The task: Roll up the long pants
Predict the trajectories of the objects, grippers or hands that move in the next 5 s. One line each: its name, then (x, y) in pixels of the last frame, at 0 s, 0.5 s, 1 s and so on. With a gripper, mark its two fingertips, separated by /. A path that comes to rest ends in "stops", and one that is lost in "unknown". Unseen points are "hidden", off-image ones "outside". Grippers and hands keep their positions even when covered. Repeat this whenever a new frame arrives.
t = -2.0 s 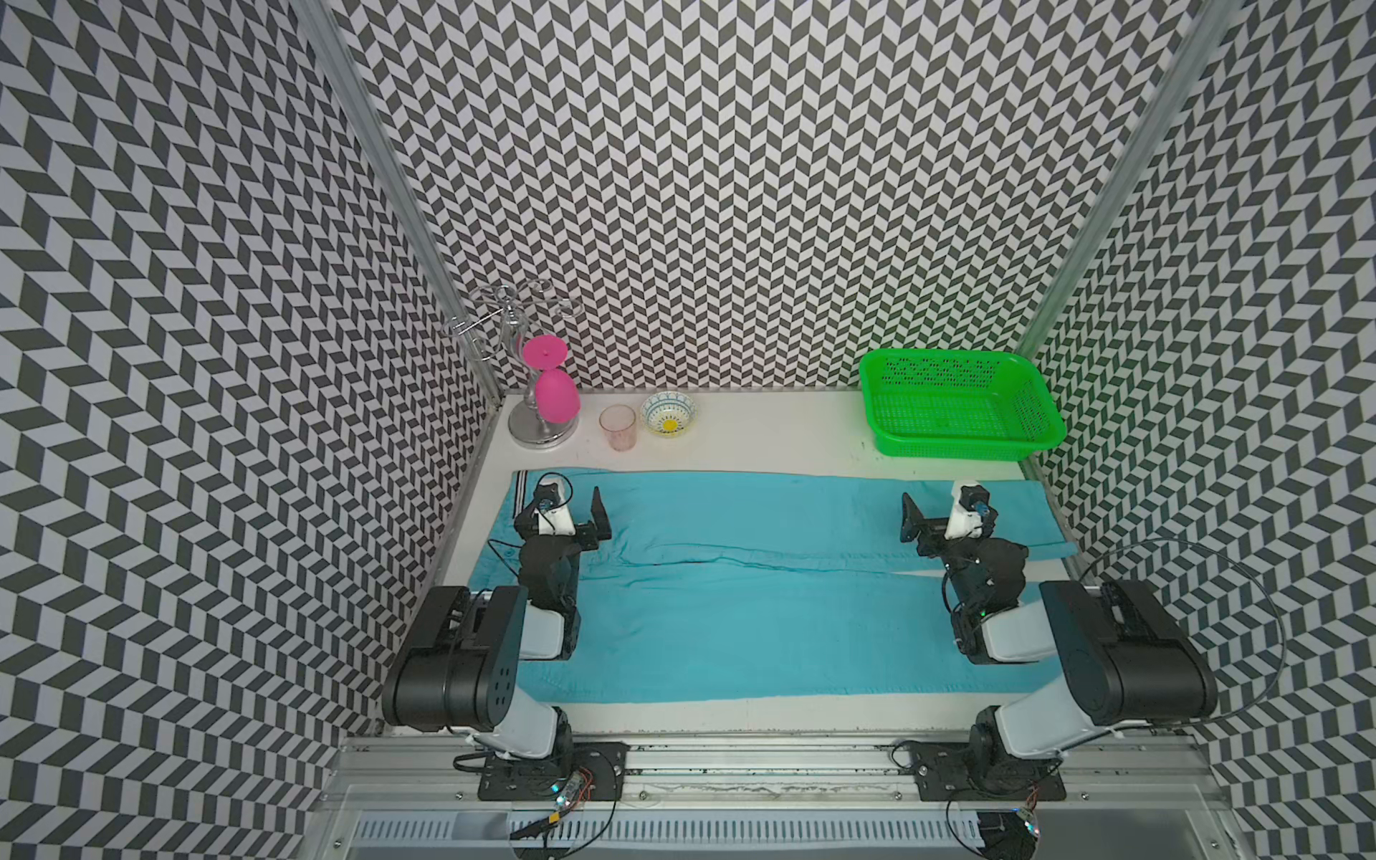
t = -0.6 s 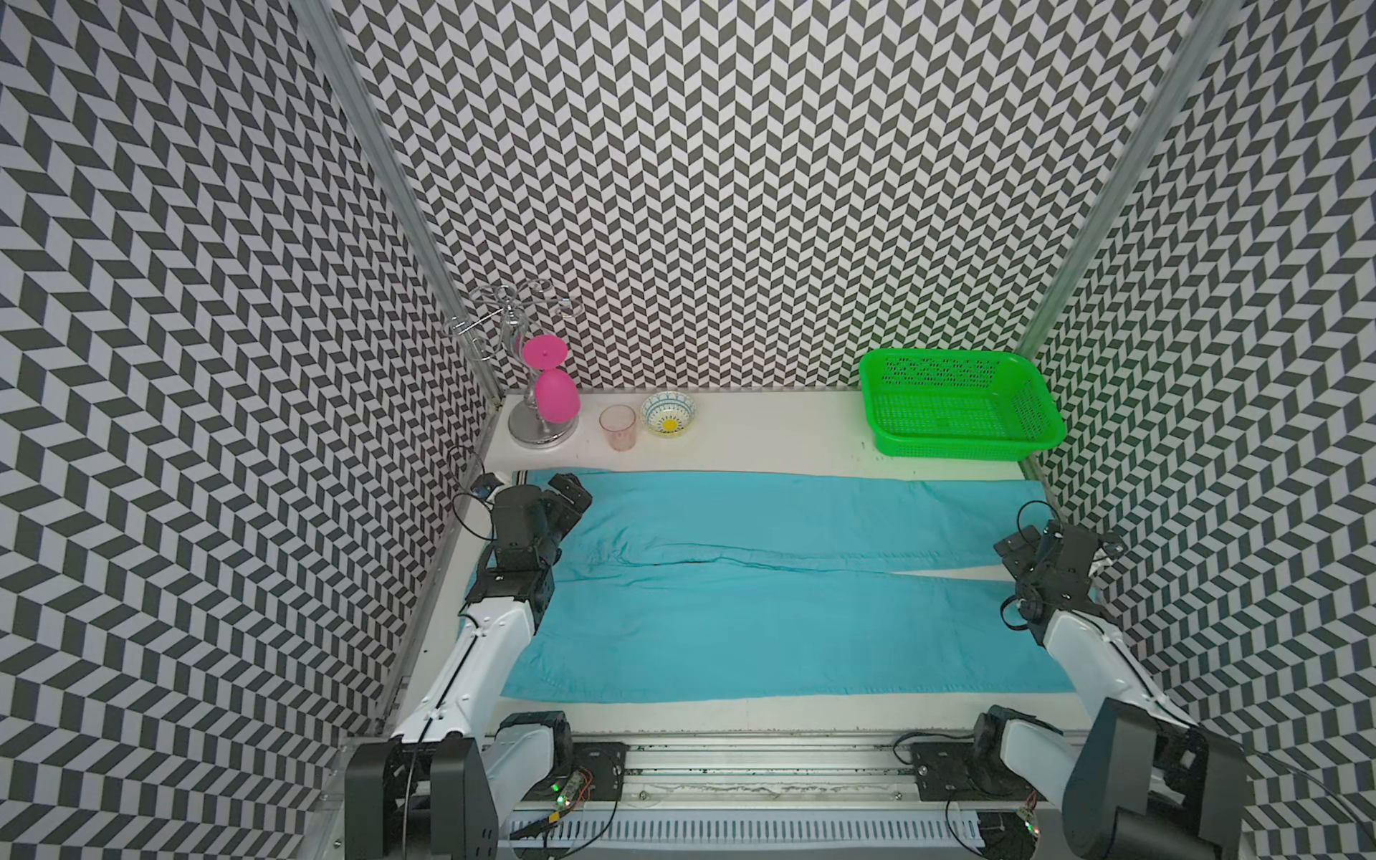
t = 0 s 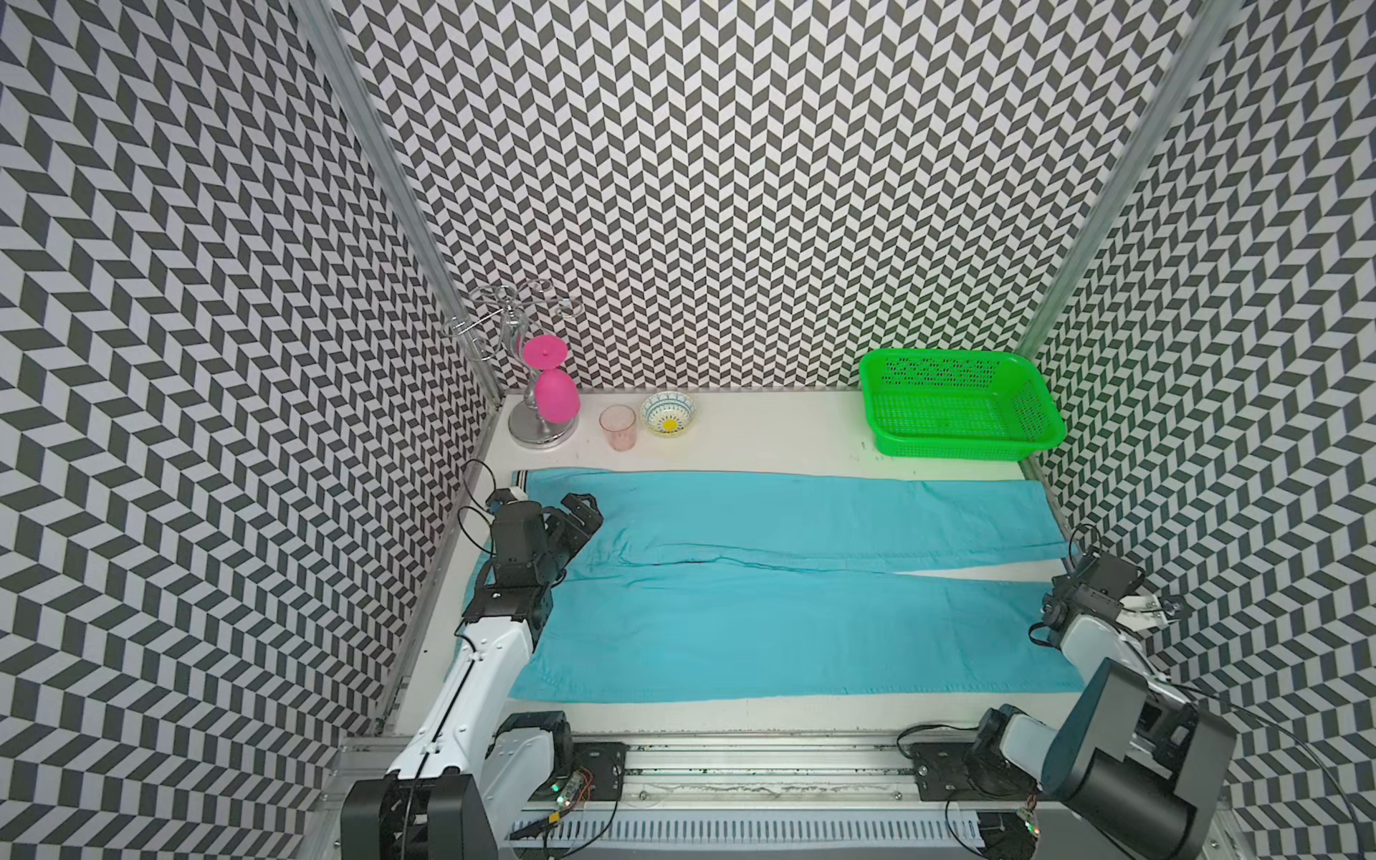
turquoise long pants: (774, 585) (774, 585) (772, 583) (771, 581) (770, 580) (770, 580) (770, 580) (769, 568) (768, 535) (767, 512) (764, 504)
left gripper: (572, 497)/(600, 520) (576, 501)/(602, 525) (545, 541)/(561, 573) (513, 582)/(519, 621) (485, 598)/(486, 641) (483, 596)/(484, 640) (504, 630)/(504, 669) (511, 621)/(513, 647) (519, 535)/(523, 549) (527, 469)/(532, 476) (532, 446)/(536, 453)
right gripper: (1047, 602)/(1058, 580) (1049, 634)/(1060, 613) (1052, 631)/(1060, 612) (1054, 628)/(1060, 611) (1056, 626)/(1060, 611) (1056, 626)/(1060, 611) (1055, 625)/(1059, 611) (1052, 601)/(1057, 589) (1049, 544)/(1053, 534) (1046, 500)/(1051, 491) (1039, 482)/(1043, 474)

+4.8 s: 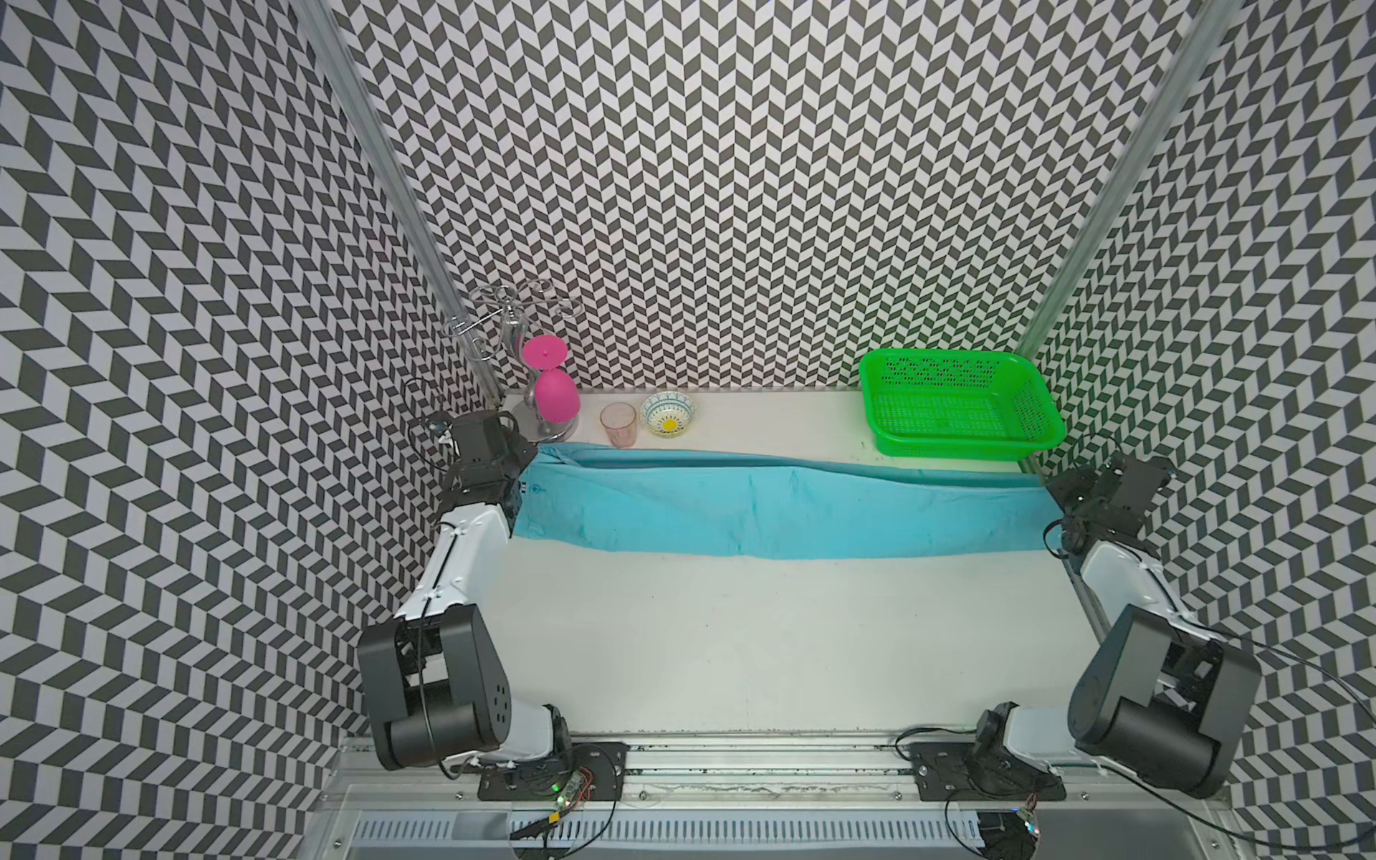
left gripper: (531, 447)/(535, 454) (533, 445)/(537, 451) (545, 447)/(549, 454) (550, 444)/(555, 452) (551, 428)/(562, 444) (579, 414)/(599, 437) (683, 435)/(691, 470) (695, 442)/(701, 476) (708, 445)/(710, 482) (709, 445)/(711, 482) (687, 434)/(693, 470)
right gripper: (1045, 486)/(1049, 477) (1030, 477)/(1034, 469) (1020, 481)/(1025, 473) (1016, 478)/(1023, 468) (1011, 471)/(1027, 455) (1005, 467)/(1025, 445) (1011, 497)/(1034, 475) (1012, 503)/(1035, 480) (1009, 513)/(1032, 494) (1015, 518)/(1030, 505) (998, 503)/(1006, 492)

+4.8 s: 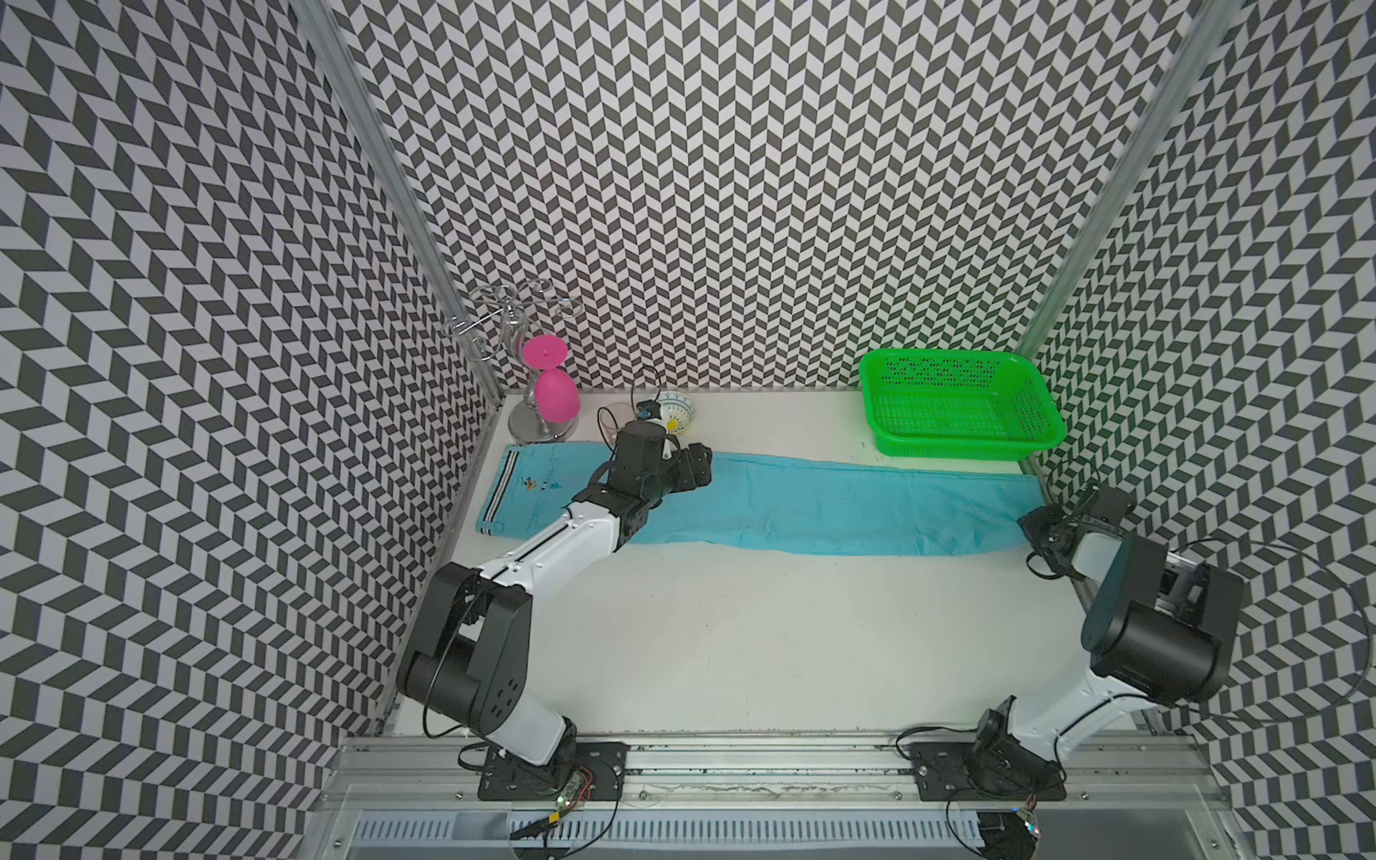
turquoise long pants: (757, 501) (733, 499) (676, 497) (682, 505) (682, 505) (682, 505) (682, 505) (677, 499) (665, 494) (644, 493) (633, 487)
left gripper: (707, 445)/(709, 482) (649, 416)/(659, 450) (611, 427)/(622, 459) (628, 444)/(634, 476) (688, 515)/(697, 541) (694, 533)/(701, 561) (705, 542)/(707, 568) (709, 522)/(709, 533) (701, 427)/(701, 438) (638, 422)/(636, 433) (600, 423)/(598, 434)
right gripper: (1019, 522)/(1026, 514) (945, 469)/(954, 456) (728, 509)/(730, 494) (695, 523)/(693, 488) (793, 495)/(791, 461) (793, 499)/(787, 467) (811, 497)/(804, 467) (832, 492)/(823, 460) (847, 495)/(838, 462) (839, 500)/(825, 466) (812, 516)/(797, 491)

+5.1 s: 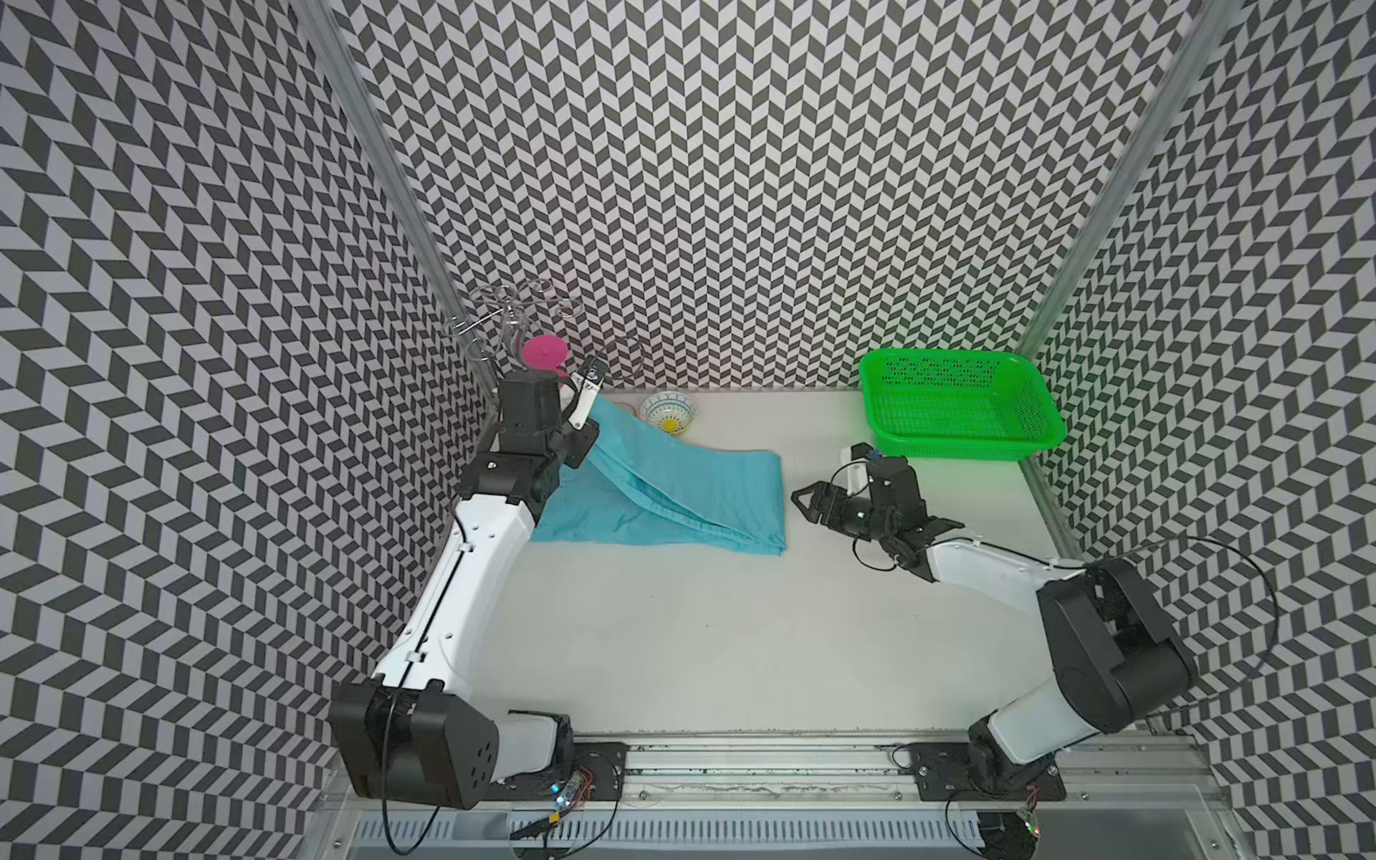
turquoise long pants: (632, 486) (628, 488) (628, 488) (688, 494) (748, 512) (731, 504) (733, 510) (734, 511) (736, 513) (737, 520) (745, 534)
left gripper: (596, 424)/(593, 434) (587, 432)/(585, 443) (589, 428)/(587, 439) (630, 447)/(626, 458) (686, 462)/(681, 473) (641, 445)/(636, 456) (641, 456)/(634, 474) (673, 481)/(666, 514) (698, 504)/(692, 548) (693, 517)/(688, 558) (694, 527)/(690, 564)
right gripper: (808, 518)/(793, 494) (772, 514)/(761, 494) (765, 522)/(757, 505) (834, 520)/(832, 510) (890, 537)/(886, 527) (871, 531)/(860, 516) (865, 526)/(854, 509) (839, 503)/(827, 484) (821, 495)/(808, 475) (839, 551)/(827, 532) (835, 544)/(822, 523)

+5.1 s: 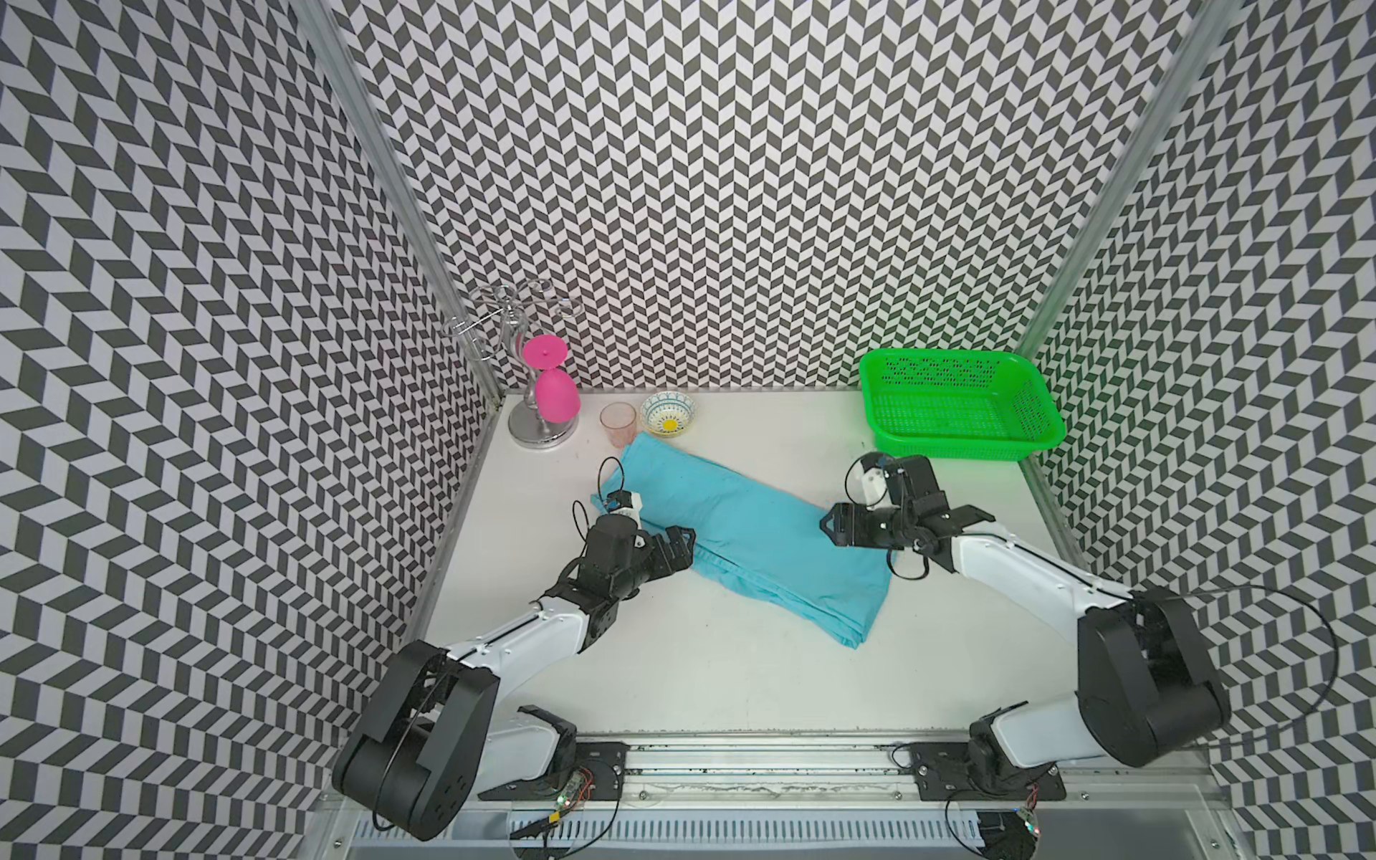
turquoise long pants: (746, 537) (746, 537) (764, 543) (793, 550) (806, 540) stops
left gripper: (694, 529)/(690, 565) (697, 529)/(694, 563) (717, 518)/(714, 552) (750, 499)/(748, 535) (770, 476)/(765, 512) (770, 464)/(757, 505) (814, 590)/(783, 624) (813, 650)/(779, 681) (799, 652)/(776, 679) (788, 636)/(779, 652) (789, 622)/(788, 633)
right gripper: (834, 542)/(821, 520) (828, 529)/(813, 512) (842, 560)/(829, 542) (864, 591)/(851, 572) (867, 586)/(854, 564) (879, 574)/(864, 548) (883, 597)/(861, 570) (879, 609)/(855, 584) (879, 610)/(855, 584) (882, 604)/(860, 579) (889, 598)/(867, 571)

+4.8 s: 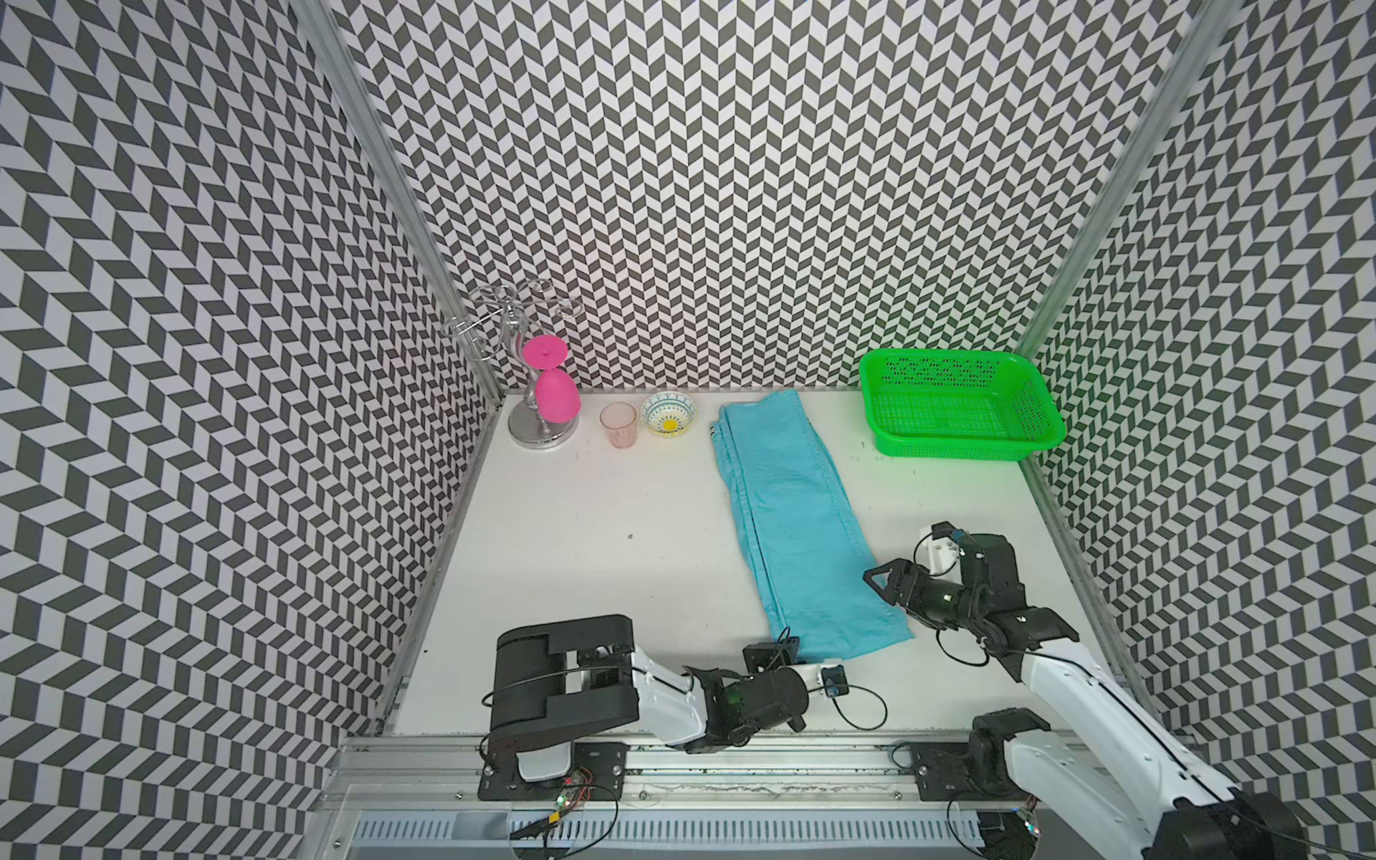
turquoise long pants: (804, 531) (806, 527) (799, 515) (794, 510) (789, 510) (789, 510) (790, 504) (792, 501) (801, 509) (815, 533) (814, 542)
left gripper: (793, 641)/(785, 649) (785, 600)/(791, 615) (797, 583)/(793, 593) (790, 584)/(783, 595) (779, 579)/(771, 594) (808, 588)/(780, 617) (800, 606)/(770, 633) (779, 589)/(762, 607) (792, 594)/(783, 607) (825, 617)/(817, 631) (818, 616)/(813, 627)
right gripper: (886, 600)/(864, 574) (892, 596)/(871, 568) (879, 590)/(852, 564) (857, 613)/(831, 591) (838, 591)/(814, 569) (830, 585)/(809, 566) (837, 577)/(818, 559) (843, 570)/(825, 555) (860, 560)/(841, 544) (888, 562)/(867, 534) (885, 588)/(861, 563)

